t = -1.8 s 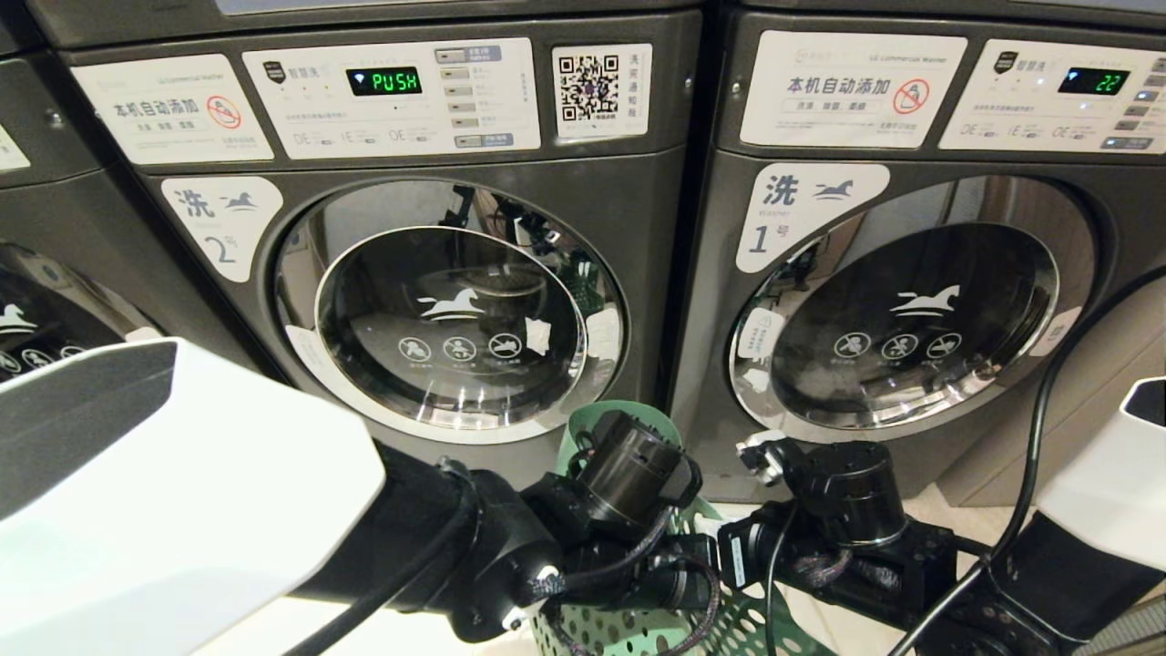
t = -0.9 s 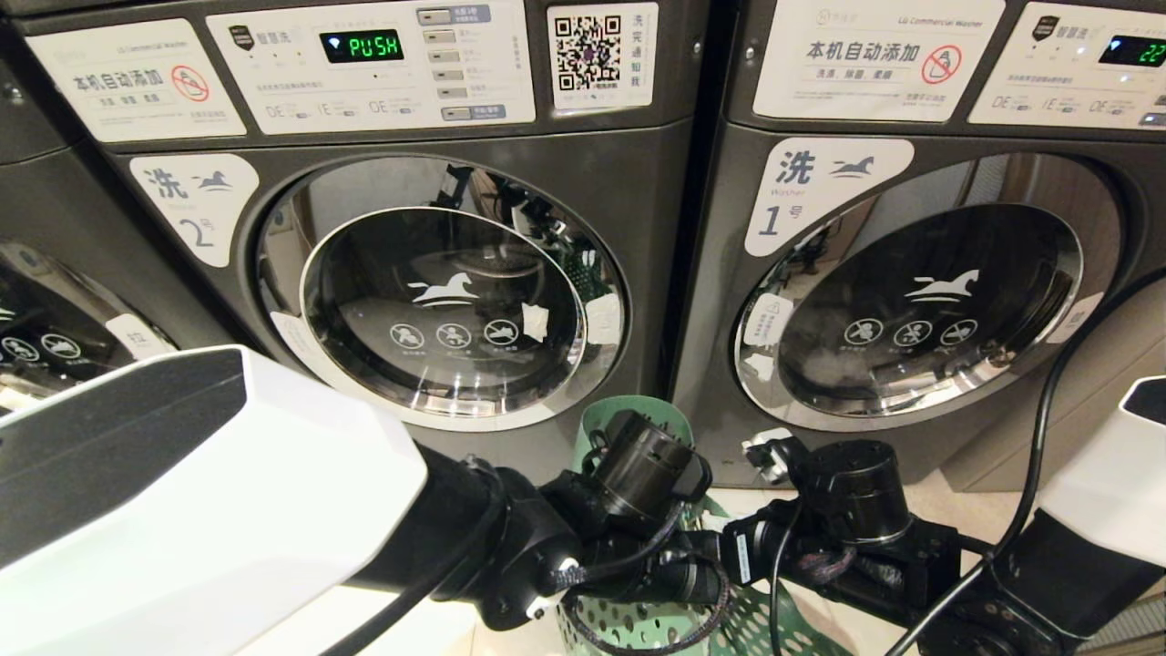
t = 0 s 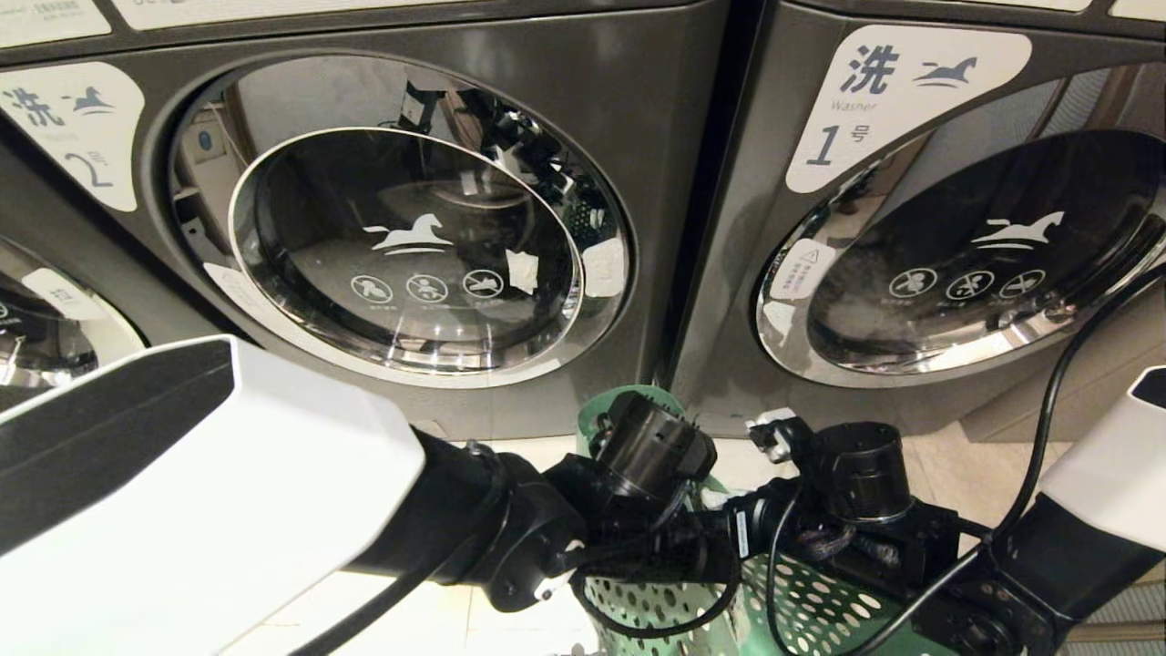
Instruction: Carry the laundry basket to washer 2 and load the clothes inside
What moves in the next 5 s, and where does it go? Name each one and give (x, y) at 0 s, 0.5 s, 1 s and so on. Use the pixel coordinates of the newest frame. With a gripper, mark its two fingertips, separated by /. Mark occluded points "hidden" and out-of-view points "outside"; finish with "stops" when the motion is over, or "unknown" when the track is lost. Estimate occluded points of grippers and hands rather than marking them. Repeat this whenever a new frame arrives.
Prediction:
green laundry basket with clothes: (707, 569) (715, 560) (720, 543) (722, 532) (724, 523) (712, 522) (693, 522) (687, 526) (682, 530) stops
robot's left gripper: (722, 558)/(730, 559) (733, 537)/(741, 537) (738, 515)/(746, 515) (740, 505)/(748, 505) (742, 490)/(750, 490) (741, 488)/(748, 489) (698, 496)/(704, 498) (683, 498)/(689, 500) (677, 507)/(683, 509) stops
robot's right gripper: (707, 502)/(712, 500) (714, 491)/(719, 489) (719, 461)/(724, 460) (726, 445)/(732, 443) (734, 446)/(739, 445) (723, 460)/(728, 459) (718, 477)/(723, 476) (714, 478)/(718, 477) (715, 493)/(720, 491) (700, 505)/(738, 493) (710, 521)/(764, 501)

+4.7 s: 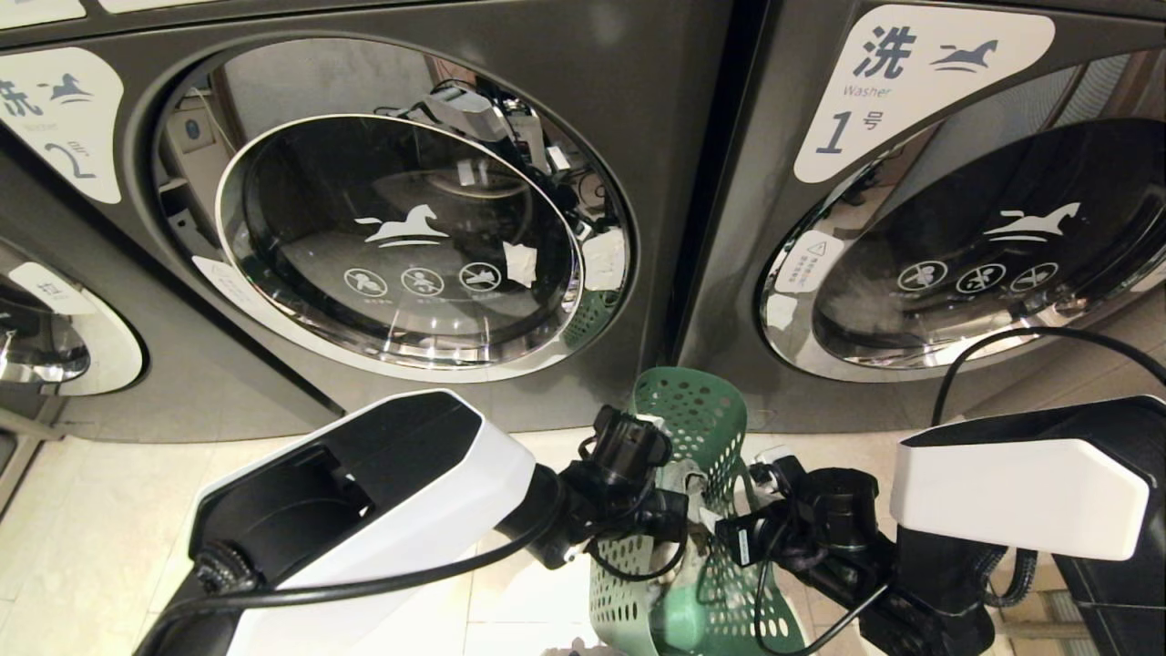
green laundry basket with clothes: (689, 534) (689, 537) (690, 538) (691, 538) (695, 535) (699, 534) (689, 532) (672, 530) (650, 529) stops
robot's left gripper: (673, 505)/(678, 507) (672, 506)/(678, 507) (672, 505)/(678, 506) (674, 505)/(680, 506) (677, 510)/(682, 511) (676, 513)/(681, 515) (650, 507)/(693, 518) (597, 497)/(653, 523) (561, 486)/(616, 508) (535, 473)/(591, 490) (526, 433)/(588, 445)
robot's right gripper: (702, 511)/(750, 495) (716, 542)/(774, 516) (727, 543)/(790, 511) (725, 539)/(789, 507) (722, 539)/(787, 507) (721, 538)/(785, 506) (720, 542)/(784, 511) (721, 543)/(786, 512) (725, 548)/(790, 516) (729, 561)/(794, 529) (745, 547)/(813, 513)

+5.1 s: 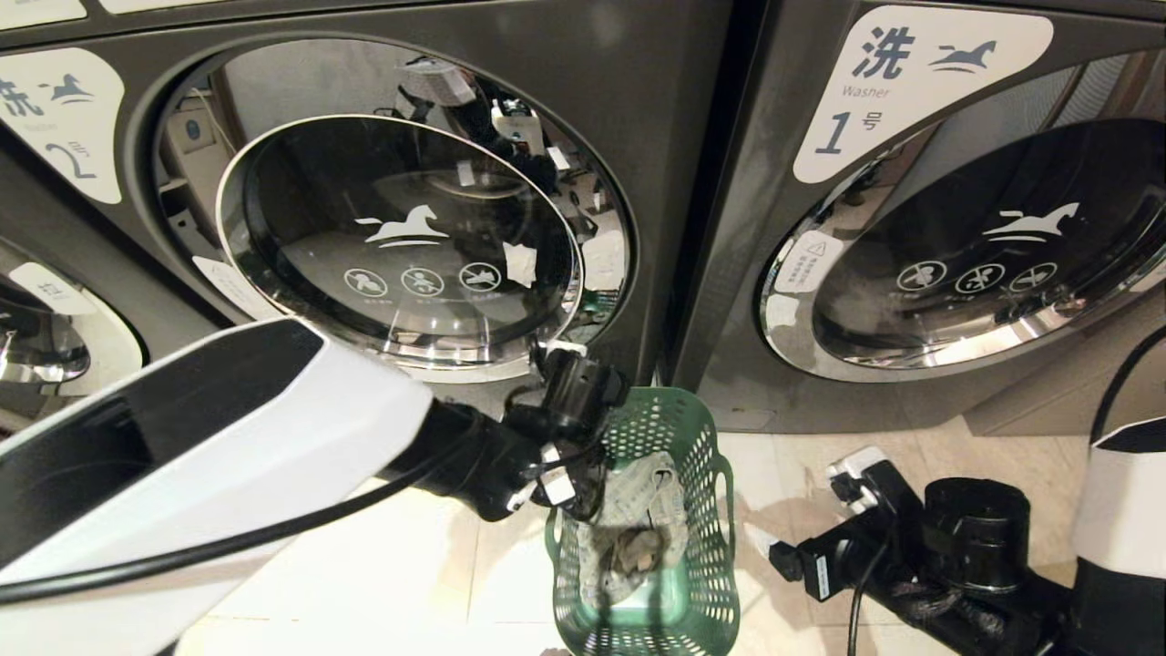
robot's left gripper: (521, 416)/(585, 428) (466, 374)/(545, 382) (334, 370)/(431, 372) (119, 484)/(235, 475) outside outside outside outside outside outside outside
robot's right gripper: (750, 529)/(821, 495) (795, 466)/(877, 428) (880, 440)/(976, 396) (1059, 464)/outside outside outside outside outside outside outside outside

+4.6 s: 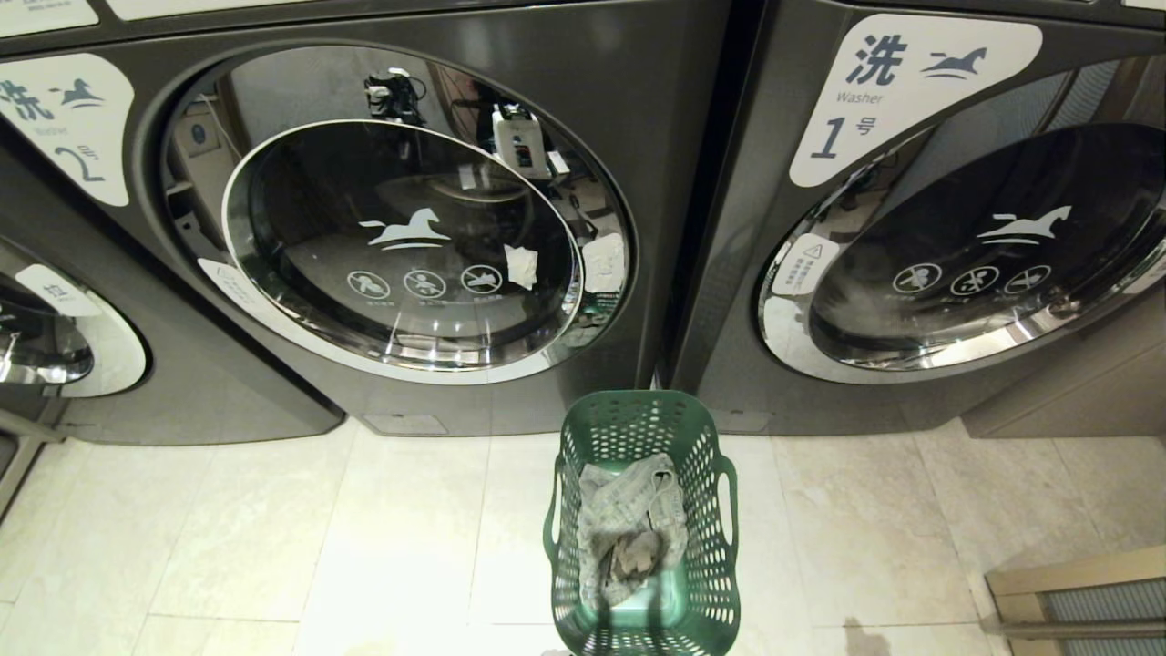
green laundry basket with clothes: (643, 528) (643, 528) (643, 528) (643, 528) (643, 528) (638, 529) (610, 529) (583, 530) (540, 530) (490, 530) (477, 530)

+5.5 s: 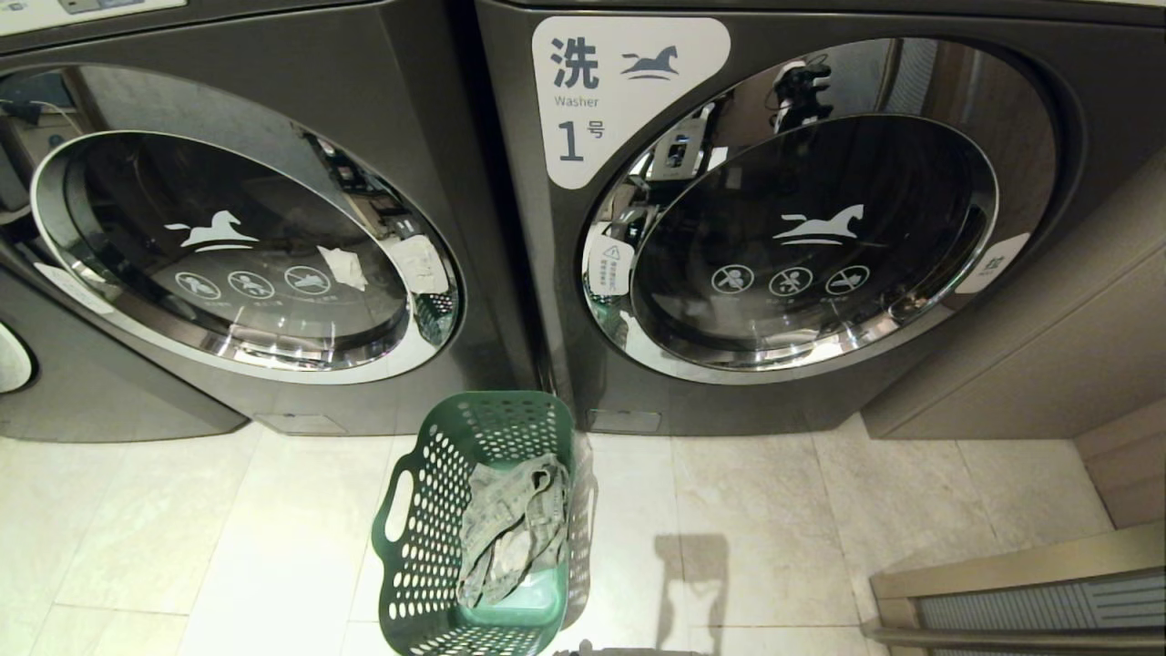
green laundry basket with clothes: (477, 530) (477, 530) (477, 530) (473, 532) (459, 538) (401, 559) stops
robot's left gripper: outside outside outside outside outside outside outside outside outside (96, 348)/(100, 347) (108, 379)/(121, 372)

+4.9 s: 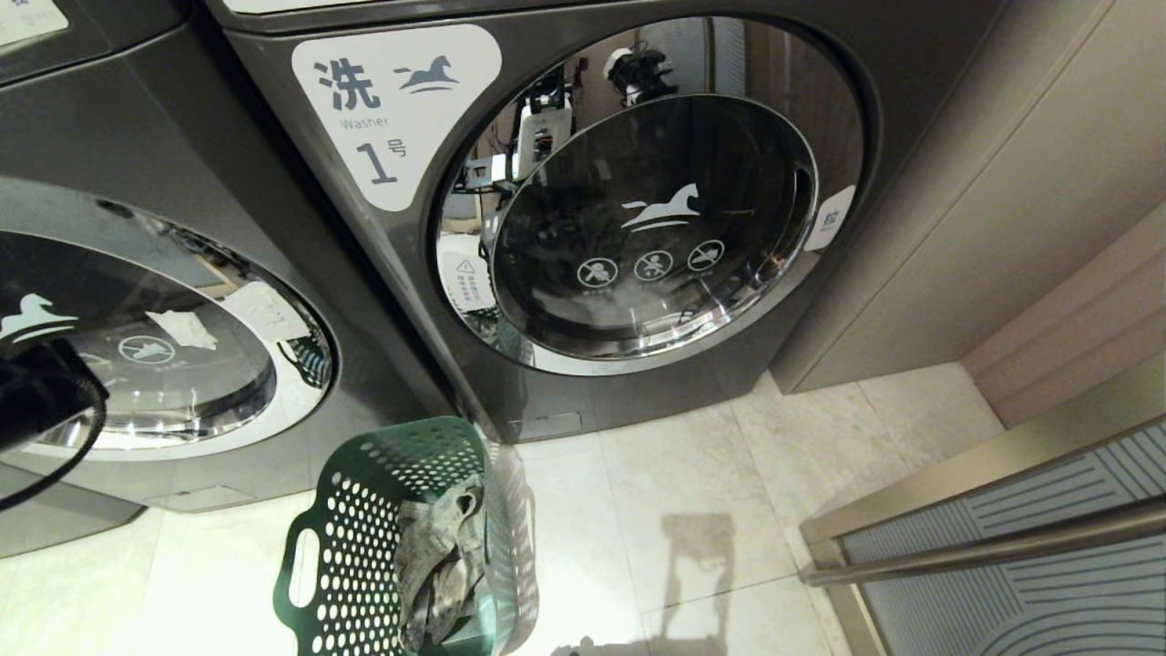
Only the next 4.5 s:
robot's left gripper: (111, 374)/(116, 371) (122, 388)/(161, 370) (166, 407)/(203, 408) (191, 376)/(228, 399) (214, 357)/(249, 381) (230, 338)/(265, 365) (258, 328)/(292, 356) (278, 318)/(311, 344) (285, 318)/(314, 340) (290, 325)/(317, 349)

